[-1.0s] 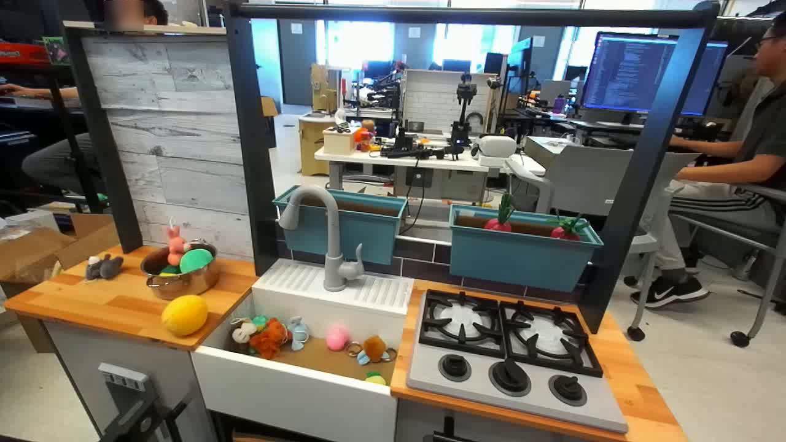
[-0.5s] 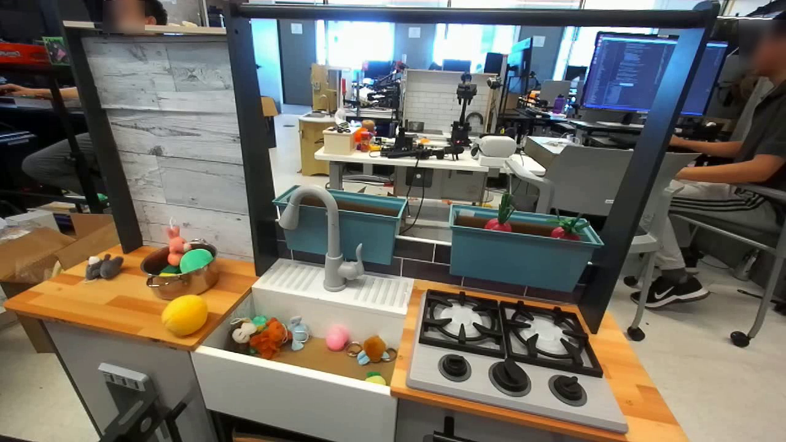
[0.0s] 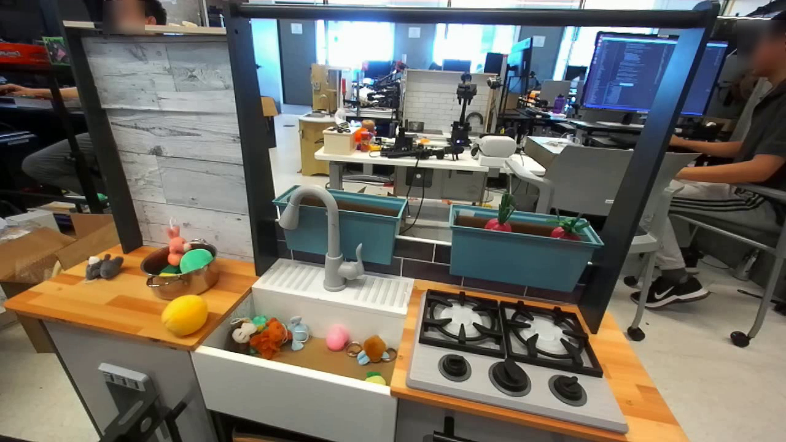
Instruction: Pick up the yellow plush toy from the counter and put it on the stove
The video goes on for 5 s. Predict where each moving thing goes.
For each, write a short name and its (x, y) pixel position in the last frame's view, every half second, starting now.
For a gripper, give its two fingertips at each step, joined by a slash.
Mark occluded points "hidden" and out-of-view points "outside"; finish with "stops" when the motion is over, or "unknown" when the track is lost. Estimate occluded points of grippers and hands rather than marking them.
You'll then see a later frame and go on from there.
gripper: outside (20, 106)/outside (110, 154)/(34, 142) (150, 201)/(93, 191) (162, 243)/(110, 235) (167, 266)/(121, 258) (180, 279)/(140, 270) (203, 286)/(167, 277) (219, 300)/(185, 291) (215, 307)/(183, 297) (199, 311)/(176, 304)

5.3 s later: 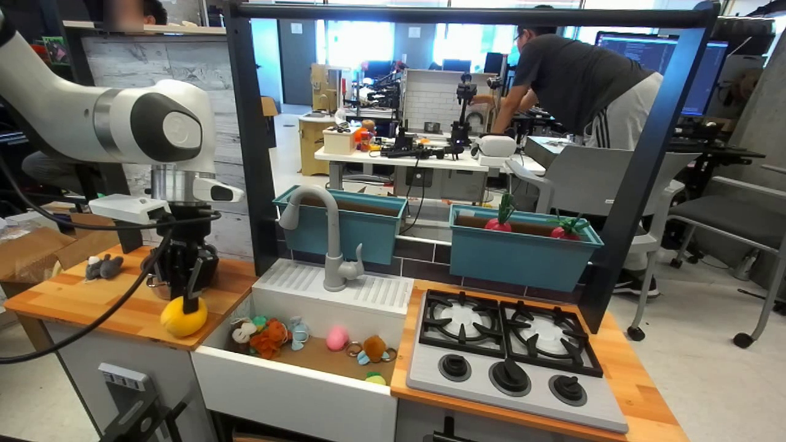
yellow lemon plush toy: (184, 316) (187, 311) (229, 276) (314, 237) (408, 233) (451, 274) (461, 279) (469, 282) (468, 289) (466, 298) (464, 303)
gripper: (192, 312)/(180, 308) (190, 310)/(185, 308) (215, 276)/(210, 275) (319, 232)/(315, 230) (408, 231)/(405, 228) (451, 270)/(451, 266) (477, 296)/(477, 292) (474, 279)/(474, 274) (456, 289)/(460, 271) (445, 288)/(450, 265) (442, 289)/(446, 266)

